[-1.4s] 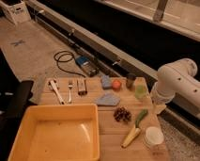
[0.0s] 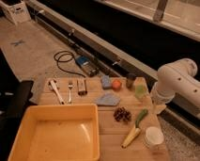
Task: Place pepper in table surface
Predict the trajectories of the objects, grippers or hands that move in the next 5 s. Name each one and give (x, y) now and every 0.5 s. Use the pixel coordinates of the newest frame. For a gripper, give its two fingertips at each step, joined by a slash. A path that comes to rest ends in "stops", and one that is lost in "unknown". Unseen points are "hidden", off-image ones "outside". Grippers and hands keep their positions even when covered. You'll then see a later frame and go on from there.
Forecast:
robot's right gripper: (155, 115)/(150, 96) (155, 115)/(150, 96) (155, 115)/(150, 96) (149, 114)/(141, 96) (141, 118)/(132, 101) (141, 118)/(132, 101) (146, 121)/(138, 105) (147, 121)/(139, 105) (144, 123)/(137, 108) (142, 124)/(138, 113) (141, 119)/(140, 118)

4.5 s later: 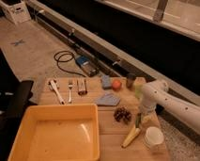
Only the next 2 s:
green pepper: (141, 117) (142, 119) (146, 113) (144, 109) (143, 106)
robot's right gripper: (142, 124)/(138, 113) (141, 119)/(140, 118) (145, 113)/(145, 112) (151, 105)/(151, 104) (145, 105)/(145, 103)

